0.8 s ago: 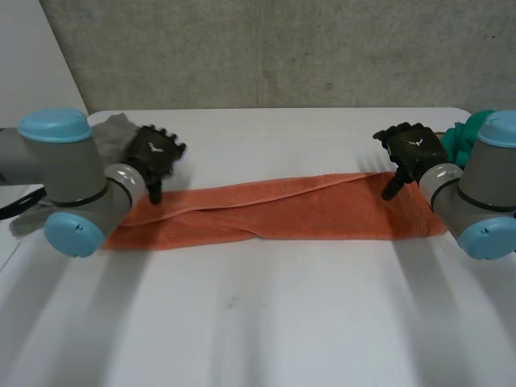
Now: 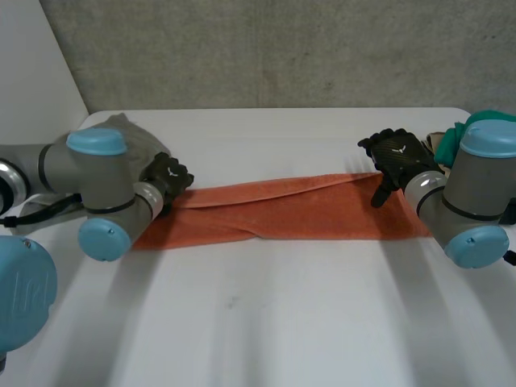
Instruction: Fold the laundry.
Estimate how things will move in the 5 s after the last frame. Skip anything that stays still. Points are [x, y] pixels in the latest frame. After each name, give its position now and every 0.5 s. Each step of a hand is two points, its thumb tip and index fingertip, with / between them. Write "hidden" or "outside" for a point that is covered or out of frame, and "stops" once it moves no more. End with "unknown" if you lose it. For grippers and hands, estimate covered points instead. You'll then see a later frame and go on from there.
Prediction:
orange towel: [276, 210] [252, 195] [239, 186] [231, 170] [218, 52] [256, 163] [267, 184] [274, 205] [281, 226] [282, 237] [278, 235]
left black robot hand: [164, 212]/[191, 180] [123, 170]/[159, 120] [104, 151]/[144, 88] [93, 126]/[128, 64] outside [127, 177]/[141, 146] [127, 198]/[146, 163] [119, 229]/[143, 196] [110, 260]/[139, 229] [98, 281]/[125, 253] [85, 285]/[102, 261]
right black robot hand: [376, 203]/[360, 144] [372, 207]/[343, 154] [348, 200]/[316, 150] [340, 147]/[317, 105] outside [386, 188]/[372, 156] [394, 205]/[357, 168] [422, 229]/[385, 196] [449, 254]/[413, 225] [464, 258]/[435, 233] [463, 238]/[446, 214]

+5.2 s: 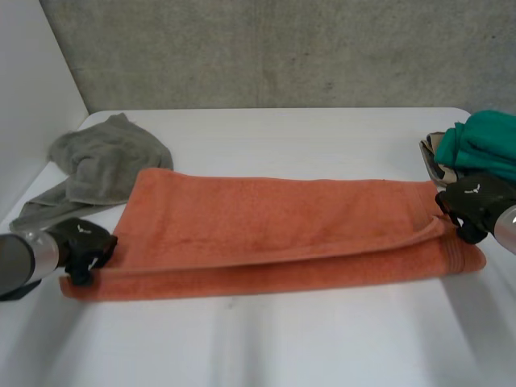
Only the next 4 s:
orange towel: [278, 235] [293, 70] [256, 93] [240, 192] [228, 164] [199, 130] [240, 173] [310, 143] [286, 44]
left black robot hand: [86, 281]/[105, 261] outside [65, 137]/[79, 115] [79, 238]/[102, 214] [85, 179]/[106, 156] outside outside [76, 184]/[93, 166] outside
right black robot hand: [464, 237]/[447, 214] outside [485, 127]/[469, 89] [446, 242]/[421, 190] [346, 239]/[340, 173] [344, 198]/[348, 153] [449, 145]/[444, 127] [508, 141]/[494, 120] outside

